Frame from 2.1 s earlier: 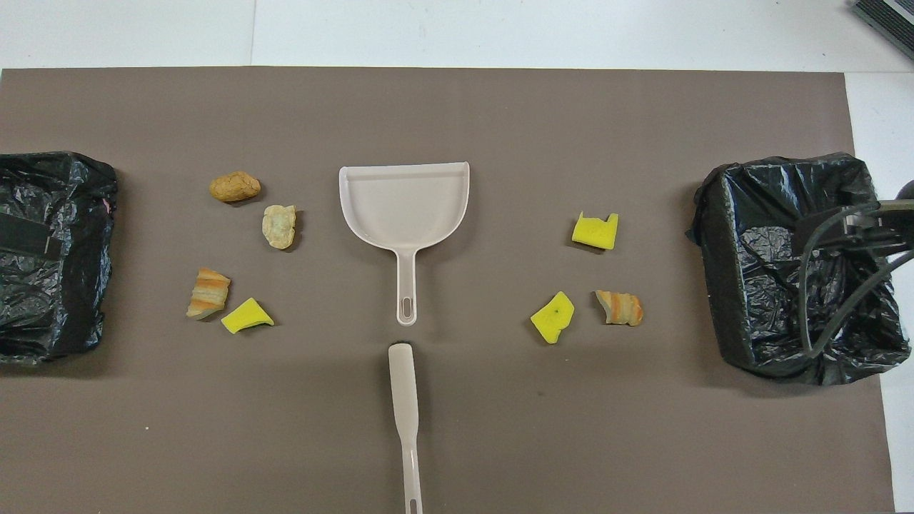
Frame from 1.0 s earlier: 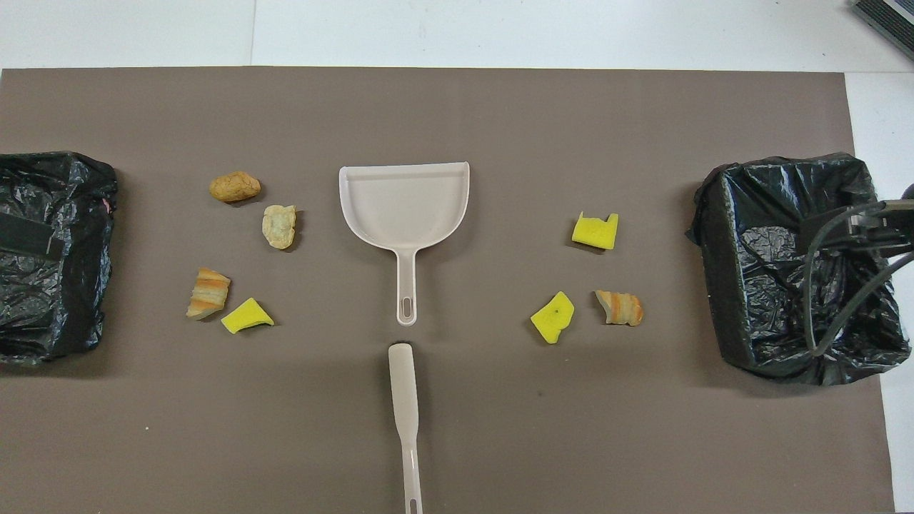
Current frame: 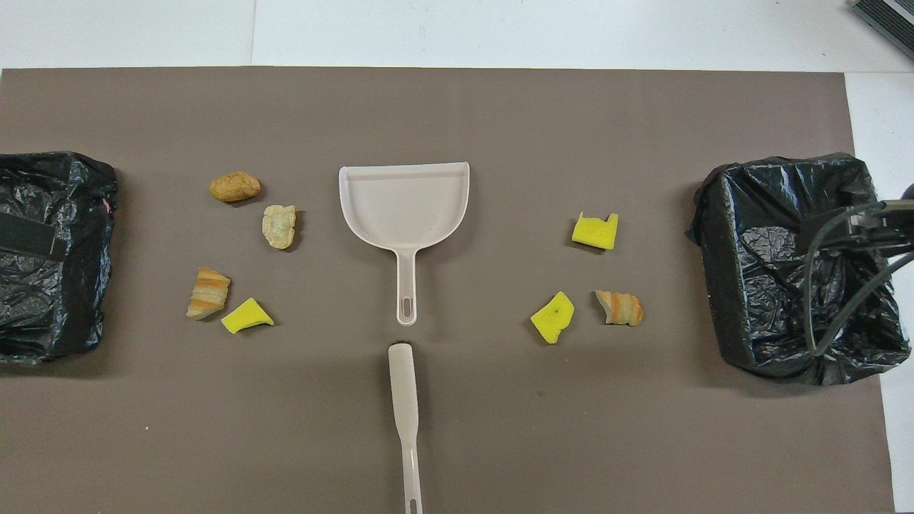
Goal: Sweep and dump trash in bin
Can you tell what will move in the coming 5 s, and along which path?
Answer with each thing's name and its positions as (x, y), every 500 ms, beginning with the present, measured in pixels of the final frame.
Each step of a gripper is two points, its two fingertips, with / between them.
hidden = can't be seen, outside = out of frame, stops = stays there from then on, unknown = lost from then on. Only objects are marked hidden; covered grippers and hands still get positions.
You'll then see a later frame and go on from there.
robot's left gripper: (55, 250)/outside (55, 250)/outside (56, 250)/outside (56, 250)/outside (56, 250)/outside (57, 250)/outside (73, 252)/outside (255, 325)/(183, 313) (365, 381)/(302, 374) (420, 439)/(363, 433) (437, 466)/(384, 462)
robot's right gripper: (881, 246)/(801, 244) (881, 246)/(801, 244) (881, 246)/(801, 244) (881, 246)/(801, 244) (881, 246)/(801, 244) (881, 246)/(801, 244) (881, 246)/(801, 244) (881, 246)/(801, 244) (882, 246)/(803, 244) (858, 233)/(781, 232) (735, 221)/(669, 228)

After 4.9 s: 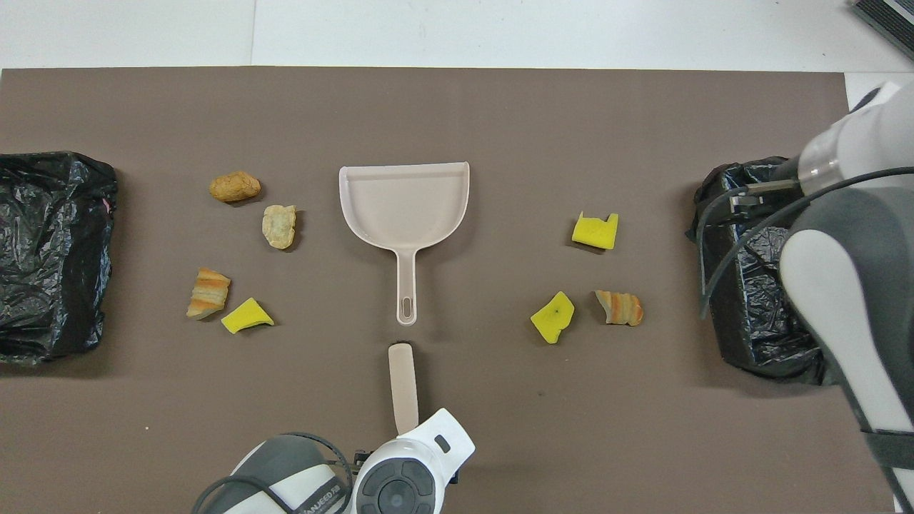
beige dustpan: (404, 214) (404, 214) (404, 214) (404, 214) (404, 214) (404, 214) (404, 211) (413, 201) (432, 216) (454, 248) (450, 265)
beige hand brush: (406, 425) (406, 425) (394, 421) (311, 344) (210, 307) (158, 308) (156, 330) (158, 346) (170, 357) (199, 354) (232, 337)
striped bread piece: (208, 293) (208, 293) (208, 293) (208, 293) hidden (208, 293) (208, 293) (208, 293) (213, 292) (233, 288) (261, 275)
yellow sponge piece: (247, 316) (247, 316) (247, 316) (247, 316) (247, 316) (247, 316) (247, 316) (247, 316) (247, 316) (253, 315) (270, 307)
robot's left gripper: (438, 462)/(382, 457) (424, 466)/(395, 464) (404, 456)/(389, 456) (328, 375)/(312, 378) (227, 339)/(210, 341) (169, 341)/(152, 344) (164, 363)/(146, 366) (158, 382)/(140, 383) (169, 388)/(151, 389) (214, 392)/(197, 394) (243, 366)/(228, 369)
robot's right gripper: (771, 217)/(703, 222) (667, 229)/(605, 239) (619, 221)/(559, 228) (553, 218)/(496, 219) (453, 262)/(397, 263) (435, 279)/(391, 283) (422, 280)/(405, 283) (430, 264)/(413, 269) (503, 257)/(489, 270) (530, 258)/(524, 275) (526, 257)/(524, 275)

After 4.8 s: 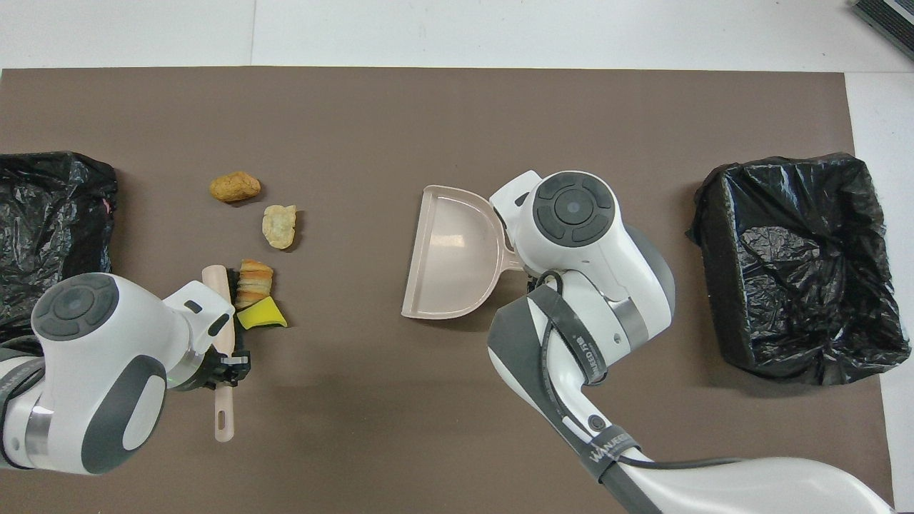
beige dustpan: (460, 254) (437, 278) stops
beige hand brush: (221, 348) (247, 321) (286, 314) (349, 312) (347, 295) (258, 256) (202, 227) (192, 218) (233, 236) (310, 274) (360, 293)
brown oval bread piece: (234, 187) (234, 187) (234, 187) (234, 187) (234, 187) (234, 187) (237, 187) (244, 187) (290, 205) (356, 241) (397, 262)
pale bread piece: (280, 226) (281, 221) (291, 213) (290, 215) (290, 216) (290, 216) (290, 216) (290, 216) (314, 236) (352, 279) (379, 302)
striped bread piece: (253, 283) (273, 264) (308, 253) hidden hidden (363, 251) (363, 251) (363, 251) (364, 252) (393, 272) (424, 289)
yellow sponge piece: (261, 314) (281, 297) (320, 291) (400, 295) (446, 297) (446, 297) (446, 297) (446, 297) (446, 297) (451, 301) (460, 298)
robot's left gripper: (232, 378)/(216, 381) (260, 349)/(245, 353) (297, 343)/(282, 345) (388, 347)/(373, 348) (378, 340)/(363, 341) (282, 299)/(266, 299) (151, 250)/(135, 246) (147, 237)/(132, 232) (221, 264)/(209, 257) (299, 308)/(286, 301) (358, 329)/(344, 325)
robot's right gripper: (538, 254)/(536, 272) (510, 263)/(511, 281) stops

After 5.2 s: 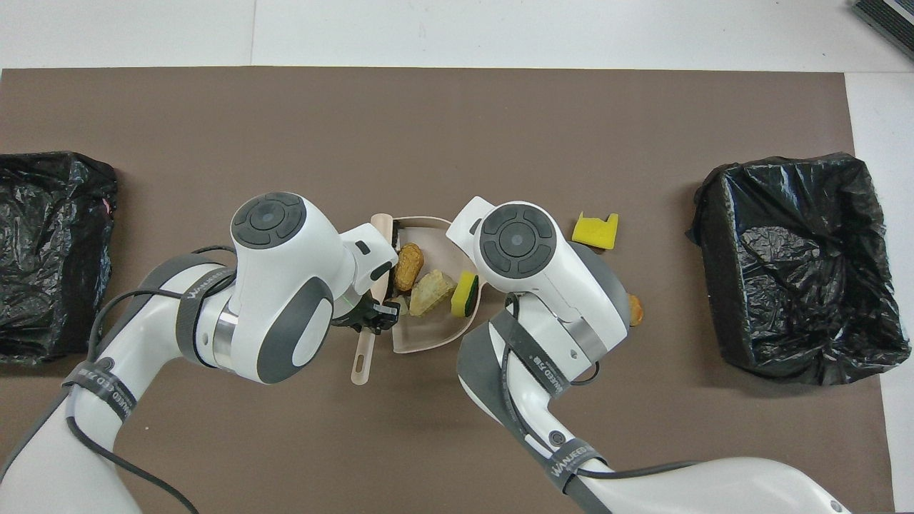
beige dustpan: (438, 283) (438, 283) (438, 283) (438, 283) (438, 283) (438, 283) (438, 283) (440, 281) (458, 272) (482, 261) (550, 239)
beige hand brush: (374, 296) (356, 299) (335, 330) (372, 348) (404, 344) (395, 340) (348, 379) (341, 422) (360, 439) (379, 450) (388, 451)
brown oval bread piece: (407, 266) (407, 266) (407, 266) (409, 265) (418, 264) (407, 265) (408, 264) (410, 264) (426, 256) (449, 245) (514, 224)
pale bread piece: (388, 304) (388, 304) (389, 304) (395, 305) (420, 315) (415, 319) (414, 320) (415, 320) (436, 312) (462, 303) (527, 285)
striped bread piece: (431, 291) (431, 291) (431, 291) (434, 293) (446, 303) (446, 303) (446, 303) (446, 303) (465, 293) (491, 282) (560, 263)
yellow sponge piece: (464, 294) (464, 294) (464, 294) (464, 292) (466, 278) (466, 278) (466, 278) (467, 278) (486, 267) (511, 253) (583, 234)
robot's left gripper: (378, 326)/(363, 325) (361, 327)/(346, 327) (340, 357)/(325, 360) (384, 380)/(369, 383) (426, 368)/(410, 371) (414, 369)/(398, 373) (357, 406)/(339, 409) (352, 456)/(335, 457) (370, 476)/(353, 476) (387, 485)/(371, 485) (397, 485)/(381, 485)
robot's right gripper: (513, 259)/(515, 277) (513, 259)/(515, 276) (513, 259)/(515, 276) (513, 259)/(515, 276) (513, 259)/(515, 276) (513, 259)/(515, 276) (513, 259)/(515, 276) (514, 258)/(516, 276) (528, 247)/(531, 265) (556, 228)/(560, 246) (637, 207)/(641, 226)

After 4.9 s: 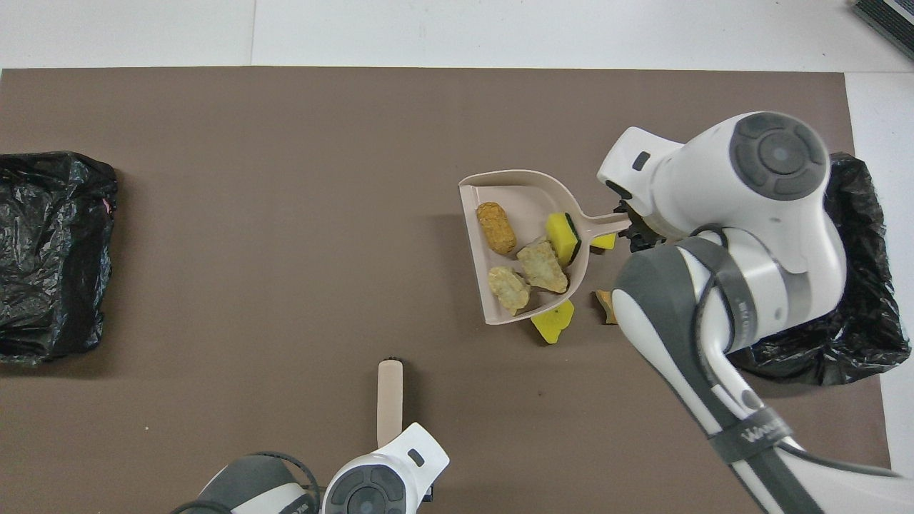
beige dustpan: (531, 243) (665, 218) (803, 225) (891, 235) (883, 254) (885, 266) (808, 247) (703, 187) (630, 183) (515, 183) (422, 203)
brown oval bread piece: (496, 227) (626, 204) (758, 216) (831, 228) (757, 243) (753, 244) hidden (753, 244) hidden (753, 244) (753, 244)
pale bread piece: (508, 288) (637, 267) (764, 274) (835, 283) (761, 308) (761, 311) hidden (761, 311) hidden (761, 311) (761, 311)
striped bread piece: (541, 266) (676, 244) (806, 255) (880, 268) (791, 291) (793, 297) hidden (793, 297) hidden (793, 297) (793, 297)
yellow sponge piece: (564, 237) (697, 214) (832, 226) (902, 231) (825, 251) (803, 248) hidden (803, 248) hidden (803, 248) (803, 248)
robot's left gripper: (396, 486)/(381, 485) (397, 485)/(381, 485) (403, 485)/(388, 486) (420, 477)/(377, 481) (419, 435)/(362, 439) (352, 358)/(287, 356) (262, 304)/(187, 297) (156, 271)/(69, 270) (144, 254)/(58, 248) stops
robot's right gripper: (620, 210)/(624, 230) (763, 190)/(766, 211) outside outside outside outside outside (807, 213)/(797, 233) (689, 246)/(671, 255) (555, 246)/(537, 252) (433, 271)/(416, 273)

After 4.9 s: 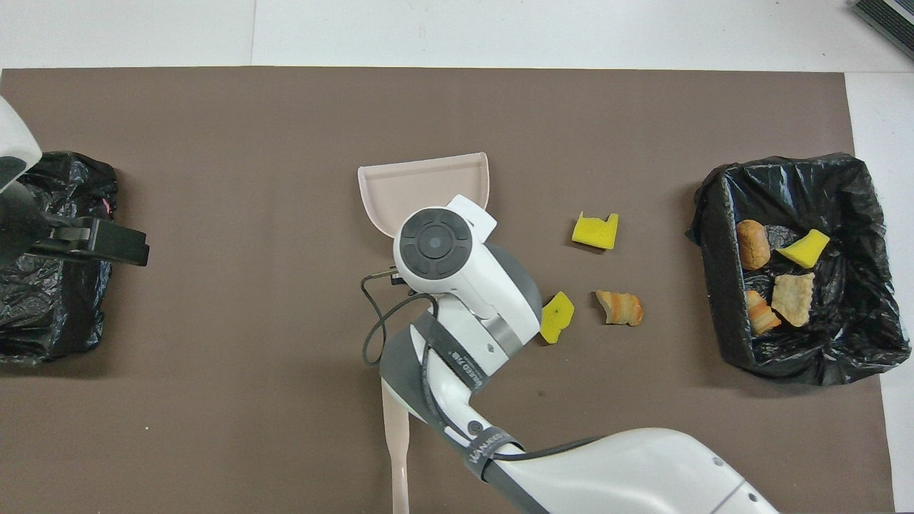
beige dustpan: (427, 204) (393, 196) stops
beige hand brush: (397, 440) (397, 440) (397, 440) (397, 440) (397, 440) (404, 439) (468, 412) (579, 351) (649, 330) (635, 334) (571, 328)
yellow sponge piece: (553, 317) (553, 317) (553, 317) (553, 317) (553, 317) (553, 317) (553, 317) (553, 317) (553, 317) (553, 317) (534, 319)
robot's left gripper: (140, 254)/(53, 249) (135, 253)/(48, 249) (135, 253)/(48, 248) (135, 253)/(48, 249) (135, 253)/(48, 249) (135, 253)/(48, 249) (135, 258)/(48, 253) (161, 255)/(75, 249) (298, 219)/(228, 215) (393, 215)/(337, 217) (418, 238)/(366, 238)
robot's right gripper: (446, 272)/(428, 274) (416, 257)/(384, 259) (418, 312)/(363, 315) (418, 441)/(362, 444) (436, 493)/(383, 494) (415, 491)/(397, 492) (458, 467)/(442, 466) (601, 384)/(584, 383) (685, 365)/(667, 364) (649, 378)/(633, 377) (576, 376)/(560, 376)

